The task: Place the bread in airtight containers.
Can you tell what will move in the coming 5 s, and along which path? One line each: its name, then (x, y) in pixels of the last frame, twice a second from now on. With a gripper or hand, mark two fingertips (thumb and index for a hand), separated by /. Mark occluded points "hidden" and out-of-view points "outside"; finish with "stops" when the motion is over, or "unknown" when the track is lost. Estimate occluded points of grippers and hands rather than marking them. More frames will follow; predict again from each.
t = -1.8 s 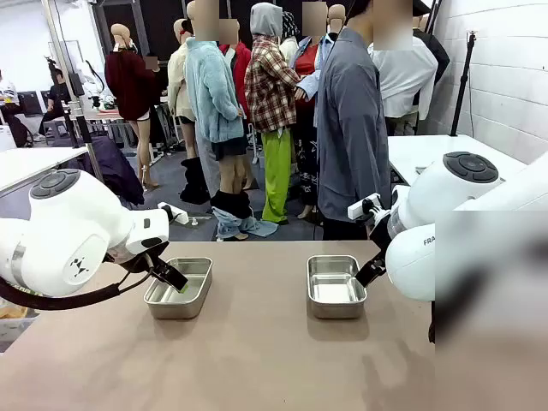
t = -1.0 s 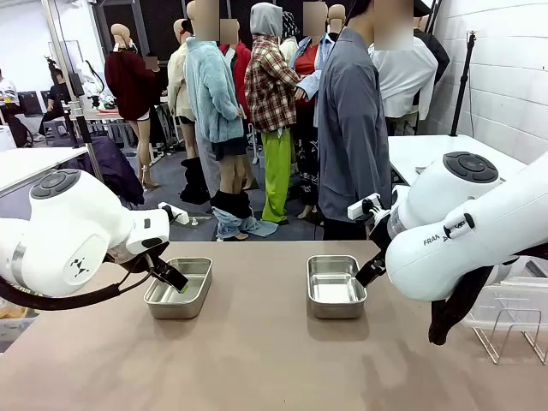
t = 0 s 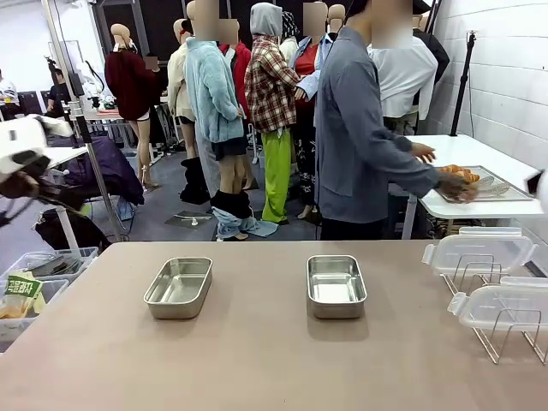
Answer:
croissant: (462, 177) (452, 177) (408, 170) (340, 184) (273, 198) (267, 204) (268, 205) (270, 205) stops
croissant: (453, 171) (445, 170) (415, 164) (359, 181) (303, 197) (296, 204) (297, 205) (300, 205) stops
perforated metal tray: (474, 183) (464, 183) (412, 178) (342, 191) (272, 204) (263, 210) (263, 211) (266, 211) (270, 210) stops
metal tongs: (478, 188) (465, 187) (400, 179) (317, 188) (235, 198) (229, 203) (229, 203) (232, 203) (236, 202) stops
hand on the left: (475, 187)/(474, 198) (471, 193)/(469, 201) (398, 182)/(393, 193) (310, 188)/(302, 199) (222, 193)/(211, 205) (213, 198)/(203, 211) (213, 199)/(203, 212) (215, 198)/(205, 211) (219, 196)/(209, 209) stops
hand on the right: (433, 150)/(435, 158) (444, 150)/(439, 162) (432, 143)/(428, 159) (388, 159)/(382, 179) (345, 176)/(337, 199) (338, 182)/(330, 206) (340, 184)/(331, 209) (343, 184)/(334, 208) (346, 184)/(339, 208) (346, 185)/(341, 208) (341, 185)/(338, 208)
robot's left gripper: (82, 212)/(47, 201) (35, 211)/outside (39, 210)/(1, 207) (38, 210)/(1, 207) (38, 210)/(1, 207) (38, 210)/(1, 207) (38, 210)/(1, 207) (48, 206)/(11, 204) (114, 195)/(80, 194) (129, 204)/(96, 206) (148, 225)/(116, 227)
robot's right gripper: outside/(541, 198) outside outside outside outside outside outside outside (509, 173)/(460, 174) (468, 197)/(422, 199) (416, 216)/(374, 225)

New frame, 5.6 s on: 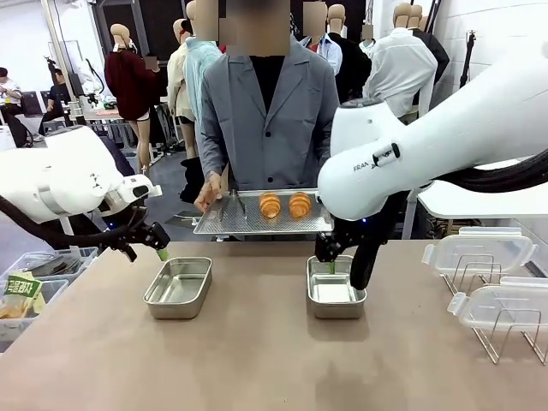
steel container: (178, 288) (178, 288) (178, 288) (178, 288) (177, 288) (177, 288) (174, 291) (172, 292) (170, 278) (167, 254) (165, 244)
steel container: (337, 287) (337, 287) (337, 287) (336, 286) (336, 286) (336, 285) (336, 285) (337, 284) (338, 273) (339, 256) (341, 245)
robot's left gripper: (166, 258)/(137, 259) (167, 264)/(139, 263) (176, 278)/(149, 275) (180, 290)/(153, 287) (175, 294)/(155, 291) (168, 292)/(160, 291) (164, 291)/(164, 291) (164, 291)/(164, 291) (164, 291)/(164, 291) (166, 258)/(165, 258) (153, 238)/(152, 238)
robot's right gripper: (367, 261)/(330, 271) (374, 268)/(337, 276) (376, 278)/(338, 283) (377, 290)/(340, 291) (371, 291)/(348, 291) (362, 292)/(358, 291) (362, 291)/(360, 291) (363, 290)/(361, 290) (363, 290)/(361, 290) (364, 274)/(362, 274) (369, 231)/(367, 231)

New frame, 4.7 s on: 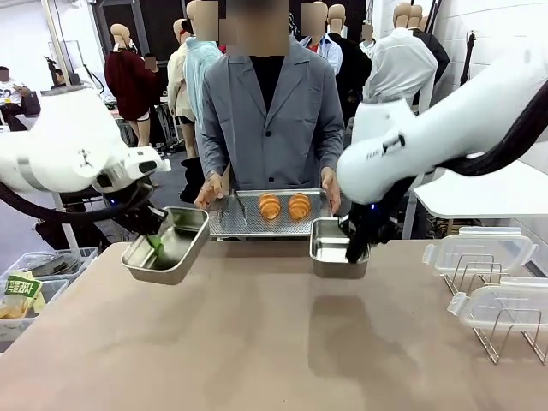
steel container: (340, 248) (341, 242) (343, 236) stops
croissant: (269, 206) (269, 204) (269, 202) (268, 201) (266, 204) (248, 183) (199, 182) (173, 219) (170, 229) (162, 246) (163, 246)
croissant: (299, 206) (299, 204) (299, 202) (299, 201) (296, 203) (297, 202) (300, 201) (305, 202) (310, 204) (314, 203) (302, 198)
perforated metal tray: (265, 212) (266, 210) (267, 208) (266, 209) (263, 212) (264, 210) (266, 208) (270, 210) (274, 212) (277, 211) (268, 206)
metal tongs: (232, 205) (232, 203) (232, 200) (237, 195) (249, 184) (237, 165) (201, 158) (186, 178) (199, 174) (230, 166) (225, 189)
hand on the left: (221, 197)/(205, 211) (226, 194)/(208, 206) (231, 191)/(210, 201) (239, 185)/(218, 193) (249, 174)/(235, 182) (238, 154)/(226, 161) (210, 149)/(193, 151) (202, 163)/(179, 162) (212, 161)/(189, 164) (236, 164)/(216, 173) (230, 182)/(212, 188)
hand on the right: (325, 188)/(333, 212) (326, 193)/(335, 208) (327, 198)/(336, 205) (327, 201)/(336, 203) (325, 202)/(334, 204) (327, 201)/(336, 204) (330, 200)/(339, 203) (335, 201)/(343, 202) (340, 200)/(348, 202) (345, 199)/(353, 201) (333, 197)/(341, 201)
robot's right gripper: (365, 252)/(363, 252) (369, 234)/(367, 234) (368, 239)/(366, 239) stops

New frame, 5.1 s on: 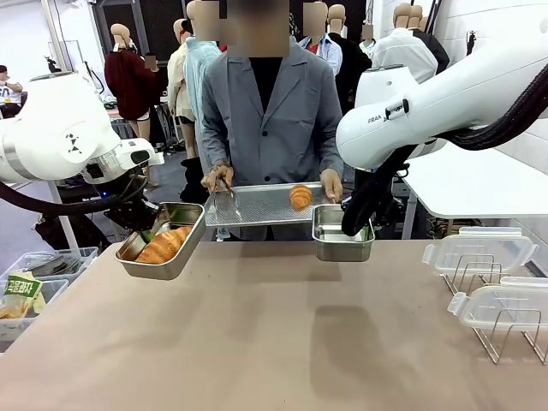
steel container: (162, 241) (162, 241) (161, 248) (158, 276) (165, 289) stops
croissant: (164, 246) (164, 246) (163, 253) (160, 280) (168, 292) stops
croissant: (300, 197) (296, 198) (295, 198) (300, 198) (299, 199) (298, 199) (298, 199) (296, 199) (291, 205) (289, 200) (290, 189)
perforated metal tray: (266, 205) (262, 206) (260, 207) (264, 205) (263, 206) (261, 206) (261, 206) (259, 205) (253, 212) (254, 212) (262, 209)
metal tongs: (223, 193) (221, 194) (220, 195) (225, 194) (225, 194) (223, 194) (223, 194) (223, 193) (262, 172) (272, 180) (270, 172)
hand on the left: (229, 186)/(211, 191) (225, 187)/(209, 192) (224, 188)/(208, 194) (231, 190)/(214, 196) (232, 191)/(214, 197) (230, 190)/(212, 197) (230, 190)/(212, 197) (228, 186)/(211, 192) (260, 163)/(247, 175) (268, 164)/(255, 179) (263, 157)/(253, 173)
hand on the right: (330, 197)/(338, 201) (326, 198)/(334, 202) (324, 199)/(332, 202) (330, 199)/(338, 202) (330, 201)/(339, 203) (327, 201)/(337, 204) (327, 201)/(337, 204) (326, 200)/(335, 204) (320, 203)/(330, 205) (321, 202)/(331, 205) (329, 200)/(337, 202)
robot's left gripper: (152, 241)/(152, 241) (152, 241)/(152, 241) (152, 246)/(151, 246) (147, 280)/(146, 280) (154, 293)/(153, 293) (160, 285)/(147, 286) (146, 257)/(118, 257) (83, 247)/(48, 250) (76, 246)/(42, 250) stops

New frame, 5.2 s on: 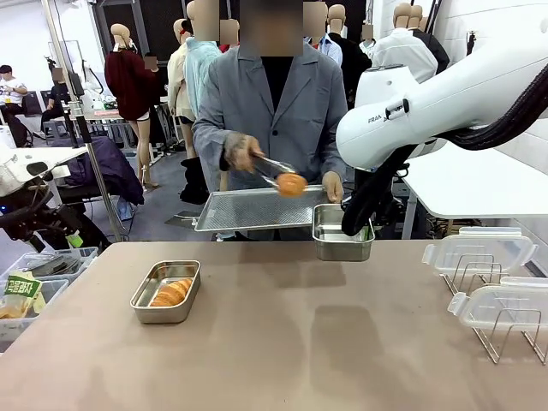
steel container: (343, 233) (343, 233) (343, 233) (343, 233) (343, 233) (343, 233) (338, 249) (334, 266) (332, 276) stops
croissant: (290, 184) (333, 223) (331, 232) (331, 232) (331, 232) (331, 232) (327, 248) (323, 265) (322, 275) stops
perforated metal tray: (265, 208) (273, 212) (277, 212) (272, 204) (268, 201) (264, 203) (262, 204) (261, 204) (261, 204) (260, 205) (265, 204)
metal tongs: (270, 170) (311, 193) (254, 174) (234, 196) (230, 197) (225, 198) stops
hand on the left: (261, 154)/(252, 170) (306, 177)/(291, 191) (256, 169)/(237, 179) (239, 186)/(223, 195) (218, 187)/(208, 199) (214, 187)/(203, 200) stops
hand on the right: (331, 199)/(340, 201) (337, 195)/(346, 198) (341, 199)/(349, 200) (337, 194)/(345, 199) (330, 194)/(337, 199) (327, 197)/(334, 201) stops
robot's right gripper: (368, 238)/(366, 238) (368, 238)/(366, 238) (368, 238)/(366, 238) (368, 238)/(366, 238) (368, 238)/(366, 238) (368, 238)/(366, 238) (362, 254)/(360, 254) (356, 274)/(354, 274) (359, 277)/(350, 277) (376, 255)/(348, 255) (421, 212)/(380, 213)

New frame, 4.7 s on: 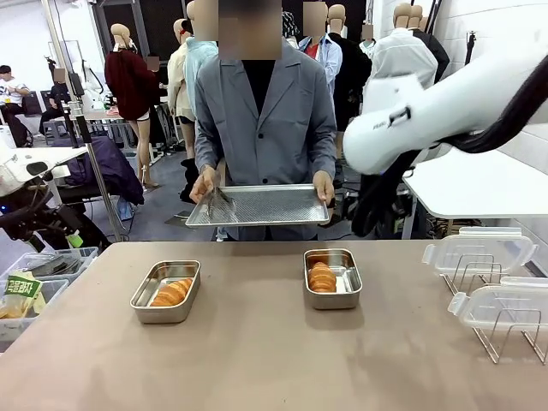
perforated metal tray: (259, 205) (269, 204) (278, 202) (367, 180) (423, 172) (461, 183) (467, 184) stops
metal tongs: (220, 200) (227, 200) (234, 200) (347, 183) (425, 176) (466, 187) (473, 189) stops
hand on the left: (210, 190)/(199, 203) (216, 191)/(205, 204) (222, 193)/(211, 205) (328, 175)/(328, 194) (414, 172)/(418, 188) (462, 179)/(460, 196) (454, 184)/(458, 198) (352, 214)/(349, 226) (270, 234)/(261, 245) (238, 237)/(230, 246) (224, 238)/(218, 247)
hand on the right: (322, 199)/(329, 204) (328, 194)/(335, 199) (335, 190)/(341, 195) (383, 157)/(388, 165) (413, 141)/(411, 154) (444, 150)/(442, 163) (443, 154)/(440, 163) (394, 189)/(396, 195) (350, 219)/(357, 227) (326, 232)/(333, 240) (314, 237)/(322, 246)
robot's right gripper: (389, 235)/(353, 235) (452, 208)/(409, 209) (524, 222)/(475, 223) stops

